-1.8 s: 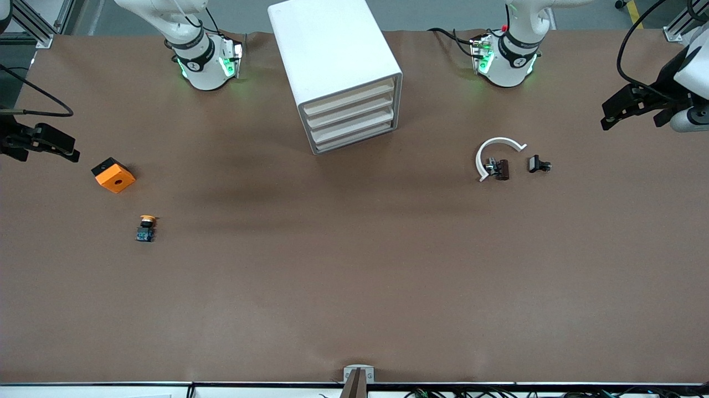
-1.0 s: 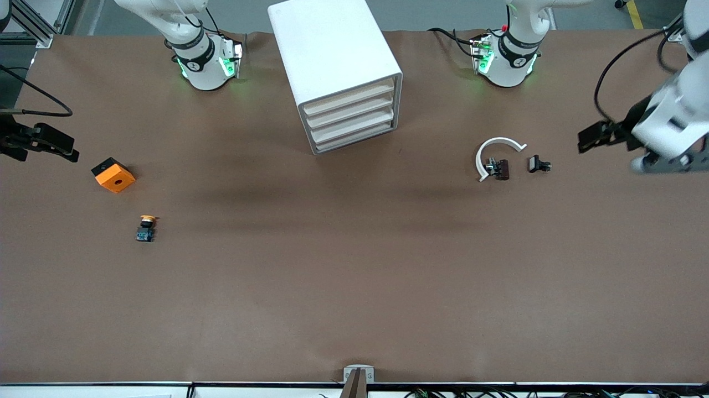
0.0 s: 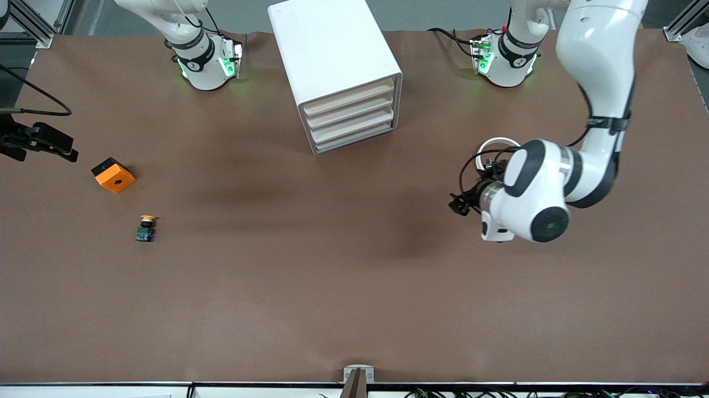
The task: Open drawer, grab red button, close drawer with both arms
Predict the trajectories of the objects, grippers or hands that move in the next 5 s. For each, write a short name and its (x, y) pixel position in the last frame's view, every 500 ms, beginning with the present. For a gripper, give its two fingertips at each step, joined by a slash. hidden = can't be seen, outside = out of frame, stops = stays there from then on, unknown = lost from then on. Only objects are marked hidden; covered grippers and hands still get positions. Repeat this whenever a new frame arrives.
white drawer: (339, 75) (339, 75) (339, 75) (339, 75) (339, 75) (339, 75) (342, 83) (353, 111) (358, 124) (360, 132) (360, 132)
red push button: hidden hidden hidden hidden hidden hidden hidden (358, 123) (361, 131) (363, 138) (363, 138)
robot's left gripper: (453, 194)/(476, 171) (406, 174)/(417, 147) (382, 148)/(385, 123) (372, 133)/(373, 115) (368, 123)/(368, 107) (364, 115)/(364, 103) (361, 105)/(361, 102) (375, 134)/(376, 131) (383, 153)/(384, 147) (405, 193)/(410, 167) (472, 218)/(487, 186)
robot's right gripper: (27, 156)/(74, 157) (26, 156)/(74, 157) (24, 156)/(72, 157) (23, 156)/(71, 157) (22, 156)/(70, 157) (41, 157)/(89, 156) (94, 146)/(139, 150) (181, 115)/(222, 129) (266, 105)/(299, 127) (324, 117)/(349, 141) (339, 134)/(357, 160)

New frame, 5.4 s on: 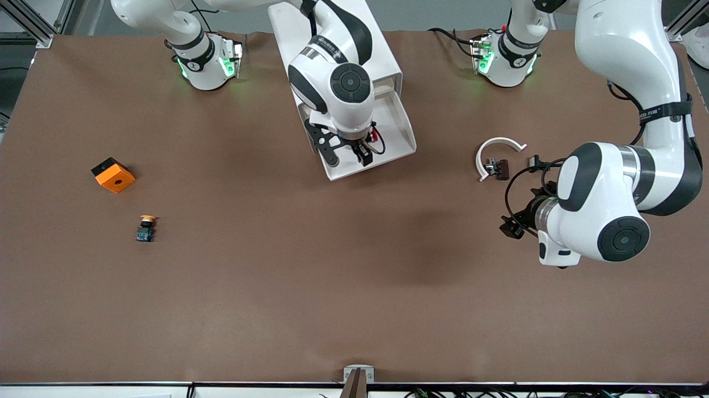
white drawer: (360, 132) (360, 132) (360, 132) (360, 132) (360, 132) (360, 132) (360, 132) (357, 124) (350, 108) (345, 93) (340, 79)
red push button: (363, 138) (363, 138) (363, 138) (364, 138) (364, 139) (309, 151) (233, 188) (186, 218) (184, 228) stops
robot's left gripper: (506, 218)/(533, 193) (514, 210)/(546, 191) (515, 202)/(549, 188) (510, 200)/(543, 188) (499, 200)/(532, 189) (447, 205)/(478, 194) (393, 190)/(423, 182) (369, 167)/(398, 159) (354, 145)/(382, 137) (341, 124)/(368, 114) (347, 138)/(373, 125)
robot's right gripper: (344, 132)/(361, 158) (346, 132)/(362, 158) (347, 132)/(362, 157) (352, 134)/(362, 149) (354, 139)/(362, 151) (306, 145)/(317, 157) (194, 195)/(210, 199) (176, 229)/(191, 228) (176, 241)/(190, 240) (173, 243)/(186, 241) (168, 242)/(182, 240)

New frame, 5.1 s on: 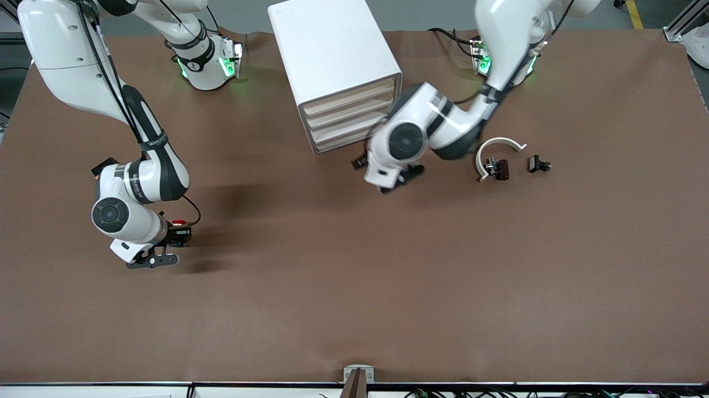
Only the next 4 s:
robot's left gripper: (359, 158)/(385, 143) (429, 221)/(455, 201) (523, 229)/(554, 212) (551, 190)/(591, 177) (575, 147)/(620, 139) (578, 118)/(625, 112) (579, 116)/(624, 111) (592, 127)/(638, 120) (595, 127)/(641, 120)
robot's right gripper: (169, 241)/(183, 239) (171, 239)/(185, 238) (158, 242)/(188, 239) (145, 223)/(180, 220) (106, 187)/(146, 186) (56, 166)/(101, 167) (36, 164)/(84, 163) stops

